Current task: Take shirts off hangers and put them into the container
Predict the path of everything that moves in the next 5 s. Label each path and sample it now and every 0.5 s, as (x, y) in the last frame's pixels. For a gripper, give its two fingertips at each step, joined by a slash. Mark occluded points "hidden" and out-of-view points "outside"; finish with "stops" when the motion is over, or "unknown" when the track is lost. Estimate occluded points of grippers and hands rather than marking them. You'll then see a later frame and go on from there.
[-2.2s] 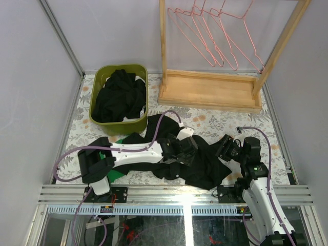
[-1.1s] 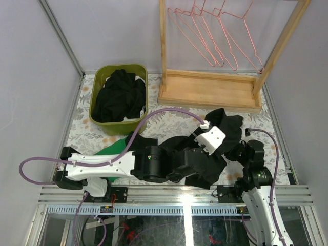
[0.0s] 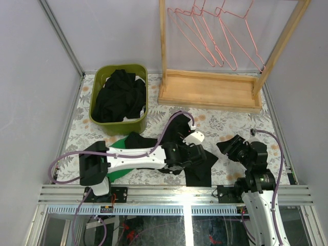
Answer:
black shirt: (174, 150) (174, 150) (171, 148) (162, 141) (161, 141) (165, 144) (171, 145) (177, 146) (185, 149) (193, 153) (195, 153)
green cloth: (115, 159) (115, 159) (115, 158) (116, 159) (116, 160) (117, 160) (123, 160) (130, 159) (139, 158) (148, 156) (149, 156)
robot's left gripper: (173, 146)/(185, 154) (182, 154)/(198, 164) (180, 156)/(182, 158) (153, 141)/(164, 145) (139, 137)/(158, 138) (131, 149)/(149, 147) (146, 149)/(153, 148) (155, 146)/(158, 146) (163, 151)/(170, 153) (174, 153)/(187, 157) (161, 139)/(178, 144)

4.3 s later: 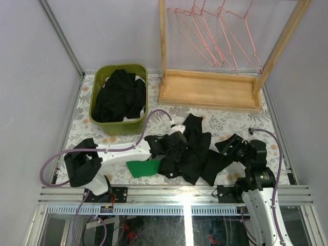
black shirt: (192, 153) (194, 153) (196, 154) (196, 154) (194, 154) (197, 154) (201, 153) (204, 154) (209, 153) (213, 152) (216, 152)
green cloth: (148, 156) (149, 156) (149, 156) (150, 156) (147, 156) (144, 155) (140, 154) stops
robot's left gripper: (172, 154)/(179, 156) (169, 148)/(186, 155) (145, 148)/(161, 148) (142, 156)/(158, 153) (139, 155)/(154, 147) (133, 154)/(146, 145) (126, 153)/(140, 144) (125, 153)/(139, 144) (123, 154)/(138, 144) (125, 148)/(140, 139) (130, 141)/(146, 134)
robot's right gripper: (216, 144)/(224, 148) (215, 144)/(224, 148) (209, 144)/(217, 146) (204, 146)/(215, 147) (170, 151)/(187, 146) (187, 150)/(194, 150) (183, 148)/(197, 146) (158, 154)/(171, 148) (185, 143)/(188, 143) (208, 156)/(225, 160) (211, 157)/(228, 164)

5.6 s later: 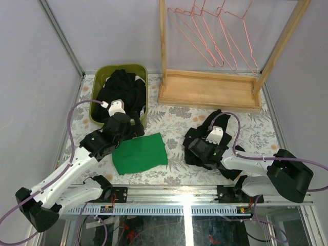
black shirt: (211, 145) (203, 145) (221, 151) (215, 145) (199, 139) (190, 134) (196, 135) (198, 142) (197, 140) (190, 131) (156, 108)
robot's left gripper: (124, 131)/(142, 126) (110, 129)/(129, 124) (109, 130)/(128, 124) (109, 130)/(128, 125) (109, 131)/(128, 125) (107, 131)/(126, 125) (107, 131)/(126, 125) (108, 131)/(127, 125) (108, 131)/(127, 125) (107, 131)/(126, 125) (97, 125)/(117, 117)
robot's right gripper: (204, 149)/(207, 149) (190, 129)/(192, 129) (213, 150)/(229, 155) (212, 153)/(222, 157) (190, 142)/(195, 143) (181, 125)/(186, 125) (197, 138)/(210, 139) (187, 143)/(203, 142) (191, 140)/(192, 140) (190, 130)/(192, 130) (160, 111)/(162, 111)

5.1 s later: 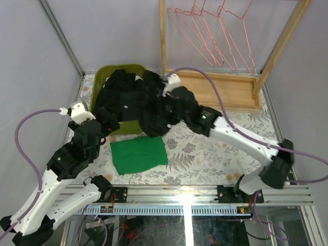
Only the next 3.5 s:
black shirt: (151, 105) (114, 85) (120, 96) stops
robot's left gripper: (95, 124)/(114, 115) (83, 127)/(102, 116) (85, 127)/(104, 116) (87, 127)/(106, 116) (99, 128)/(118, 119) (109, 125)/(128, 118) (113, 124)/(132, 118) (102, 118)/(121, 110)
robot's right gripper: (151, 105)/(153, 105) (115, 85)/(117, 84) (118, 104)/(124, 100) (119, 95)/(131, 88) (161, 128)/(175, 121) (202, 140)/(219, 140) (215, 134)/(234, 137) (239, 107)/(259, 111)

